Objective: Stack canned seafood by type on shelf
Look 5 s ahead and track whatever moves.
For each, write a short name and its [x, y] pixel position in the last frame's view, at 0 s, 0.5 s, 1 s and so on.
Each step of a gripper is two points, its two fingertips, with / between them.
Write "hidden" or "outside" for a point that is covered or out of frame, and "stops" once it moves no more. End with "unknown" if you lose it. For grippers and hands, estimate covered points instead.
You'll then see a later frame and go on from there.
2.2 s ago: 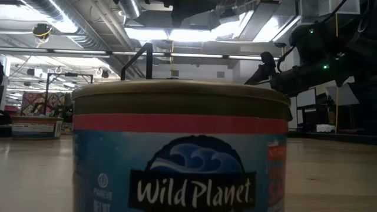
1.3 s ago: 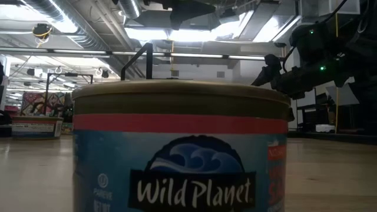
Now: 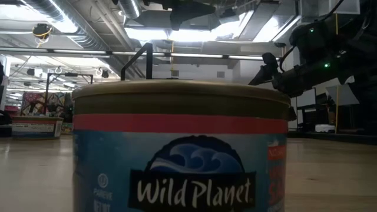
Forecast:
robot's left gripper: [215, 9]/outside [216, 8]/outside [217, 2]/outside [217, 2]/outside [217, 3]/outside [217, 3]/outside outside outside [182, 10]/outside [132, 103]/[145, 65] [137, 126]/[156, 77]
robot's right gripper: [246, 88]/[252, 107] [233, 89]/[244, 106] [233, 91]/[247, 106] [232, 87]/[246, 102] [234, 89]/[249, 103] [236, 91]/[252, 105] [249, 83]/[266, 96] [258, 71]/[269, 84] [271, 50]/[270, 69] [286, 43]/[273, 60] [273, 28]/[262, 47]

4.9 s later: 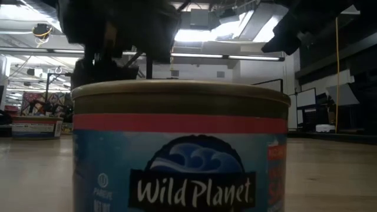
blue and pink Wild Planet can: [181, 158] [182, 158] [183, 158] [203, 147] [229, 132] [245, 124] [248, 124] [239, 122] [218, 121] [214, 121] [215, 121]
robot's left gripper: [140, 115]/[158, 61] [129, 141]/[148, 95] [122, 159]/[140, 116] [143, 150]/[157, 126] [196, 130]/[198, 127] [211, 126]/[212, 126] [212, 127]/[212, 127] [212, 127]/[212, 127] [195, 142]/[195, 142] [199, 139]/[199, 139] [203, 138]/[203, 138]
robot's right gripper: [274, 30]/[263, 48] [271, 23]/[259, 43] [271, 24]/[260, 44] [271, 24]/[260, 44] [271, 24]/[260, 44] [272, 32]/[258, 47] [295, 78]/[263, 71] [292, 85]/[259, 72] [300, 97]/[265, 81] [287, 72]/[252, 55] [271, 59]/[236, 49]

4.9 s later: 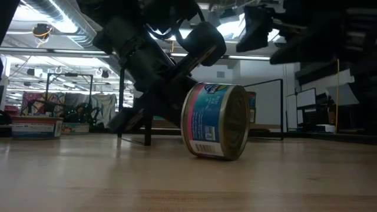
robot's left gripper: [202, 138]/[202, 138] [203, 137]/[203, 137] [197, 141]/[198, 141] [186, 143]/[186, 143] [174, 142]/[175, 142] [180, 129]/[180, 129] [198, 113]/[198, 113] [206, 107]/[207, 107] [214, 100]/[214, 100] stops
robot's right gripper: [272, 57]/[238, 47] [250, 90]/[215, 74] [241, 102]/[210, 85] [239, 103]/[209, 86] [240, 101]/[208, 87] [240, 101]/[209, 87] [239, 99]/[208, 85] [237, 96]/[207, 83] [240, 99]/[209, 89] [252, 116]/[219, 106] [256, 112]/[219, 103]

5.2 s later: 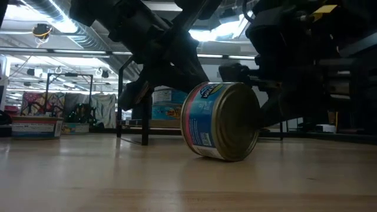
blue and pink Wild Planet can: [220, 121] [226, 121] [237, 95] [239, 53] [239, 59] [239, 79] [236, 81] stops
robot's left gripper: [214, 99]/[215, 99] [215, 88]/[215, 88] [203, 48]/[203, 47] [201, 31]/[201, 31] [212, 13]/[212, 13] [211, 14]/[211, 14] stops
robot's right gripper: [250, 119]/[215, 110] [243, 121]/[220, 114] [255, 93]/[235, 88] [251, 47]/[244, 40] [248, 60]/[246, 50] [247, 79]/[244, 68] [244, 83]/[241, 73] [244, 83]/[241, 73] [245, 84]/[242, 72] [246, 86]/[243, 71] [248, 89]/[243, 74]

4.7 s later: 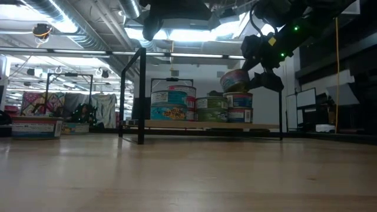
robot's left gripper: [210, 17]/[210, 17] [210, 17]/[210, 17] [210, 17]/[210, 17] [210, 16]/[210, 16] [210, 16]/[210, 16] [210, 15]/[210, 15] outside outside [48, 62]/[39, 45] outside outside
robot's right gripper: [245, 87]/[241, 71] [250, 91]/[244, 76] [250, 89]/[244, 74] [254, 87]/[245, 73] [254, 87]/[246, 74] [255, 85]/[247, 72] [258, 78]/[249, 62] [261, 76]/[246, 62] [281, 46]/[249, 47] [270, 32]/[241, 35] [270, 32]/[241, 36]

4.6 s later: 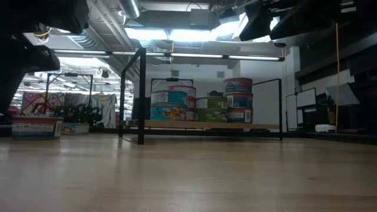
teal tuna can: hidden hidden hidden hidden hidden [169, 141] [186, 141] [197, 129] [195, 110] [200, 53] [199, 20]
robot's left gripper: outside outside outside outside [68, 127]/[68, 127] [134, 124]/[134, 124] [171, 126]/[171, 126] [177, 115]/[177, 115] [173, 106]/[173, 106] [177, 56]/[177, 56] [181, 25]/[181, 25]
robot's right gripper: [270, 32]/[241, 35] [270, 34]/[240, 37] [270, 73]/[239, 70] [269, 80]/[238, 76] [260, 73]/[230, 67] [259, 79]/[227, 68] [252, 121]/[220, 101] [251, 122]/[219, 101] [245, 121]/[217, 101] stops

